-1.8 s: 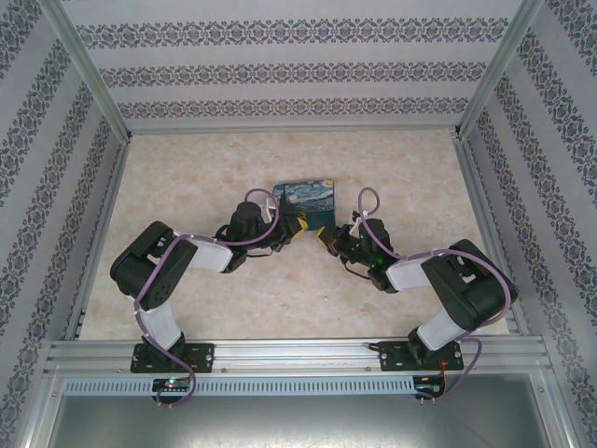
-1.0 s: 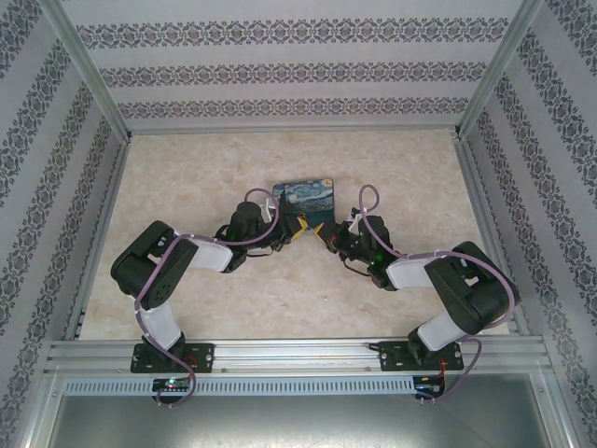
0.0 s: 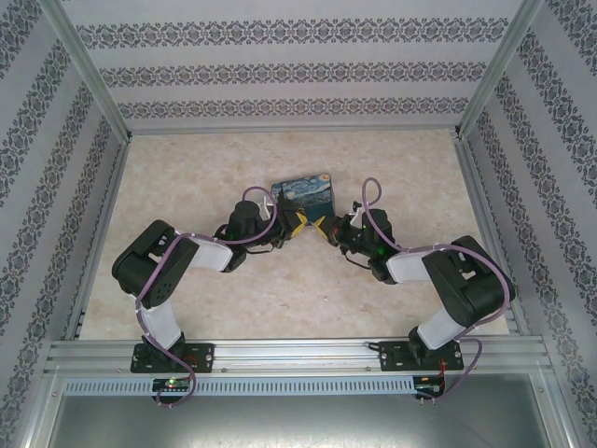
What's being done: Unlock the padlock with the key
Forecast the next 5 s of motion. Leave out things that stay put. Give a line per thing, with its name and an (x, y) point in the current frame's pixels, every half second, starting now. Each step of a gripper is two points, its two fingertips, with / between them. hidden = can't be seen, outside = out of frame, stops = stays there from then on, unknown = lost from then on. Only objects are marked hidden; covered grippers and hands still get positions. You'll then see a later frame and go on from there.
small blue padlock: (302, 219) (300, 217) (301, 216) (301, 216) (300, 213) (300, 214) (304, 220) (307, 226) (308, 228) stops
robot's left gripper: (305, 222)/(306, 221) (304, 218)/(304, 217) (305, 217)/(305, 217) (304, 216)/(305, 216) (303, 213)/(303, 212) (304, 214)/(304, 214) (308, 227)/(308, 227) (311, 230)/(311, 229) (312, 233)/(312, 233) stops
robot's right gripper: (316, 223)/(316, 223) (314, 219)/(314, 219) (316, 214)/(316, 215) (311, 215)/(311, 215) (309, 210)/(309, 211) (309, 209)/(310, 216) (319, 220)/(321, 233) (317, 231)/(329, 236) (323, 249)/(335, 246) (318, 249)/(330, 243) (316, 241)/(322, 238)

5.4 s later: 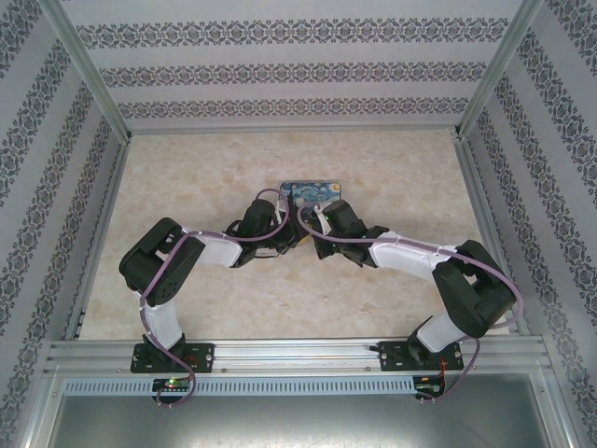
robot's left gripper: (311, 233)/(311, 233) (307, 239)/(308, 238) (301, 245)/(308, 241) (287, 237)/(307, 229) (276, 216)/(301, 208) (269, 215)/(294, 207) (267, 215)/(291, 206) (265, 214)/(290, 205) (261, 210)/(289, 205) (261, 217)/(291, 219) (263, 216)/(294, 220)
robot's right gripper: (317, 238)/(317, 238) (317, 239)/(332, 239) (313, 237)/(326, 242) (314, 211)/(326, 217) (320, 229)/(329, 233) (311, 239)/(320, 242) (306, 236)/(313, 238) (307, 235)/(308, 235) (313, 235)/(313, 235) (314, 237)/(314, 237) (317, 232)/(318, 232)

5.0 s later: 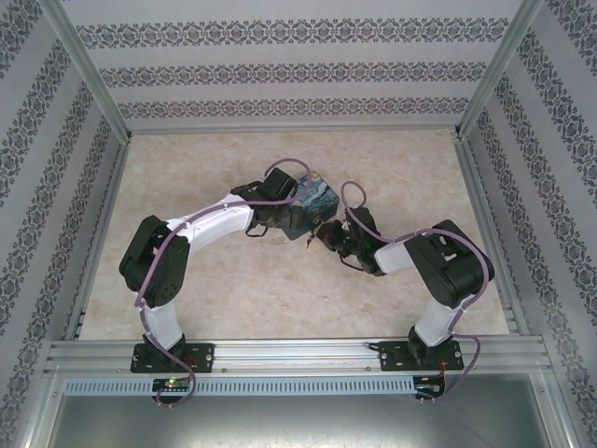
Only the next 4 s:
small blue padlock: (315, 231) (333, 231) (350, 231) (358, 234) (366, 236) (370, 238) stops
small silver key: (309, 243) (324, 240) (340, 237) (346, 240) (353, 243) stops
robot's left gripper: (263, 216)/(294, 220) (266, 215)/(296, 219) (265, 215)/(296, 219) (262, 212)/(294, 215) (198, 200)/(232, 195) (165, 211)/(199, 206) (177, 213)/(209, 214) stops
robot's right gripper: (317, 232)/(318, 232) (326, 217)/(327, 217) (351, 234)/(351, 234) (378, 228)/(387, 246) (404, 199)/(424, 220) (422, 212)/(450, 232) (395, 209)/(428, 215) (391, 201)/(423, 204) (392, 200)/(424, 204)

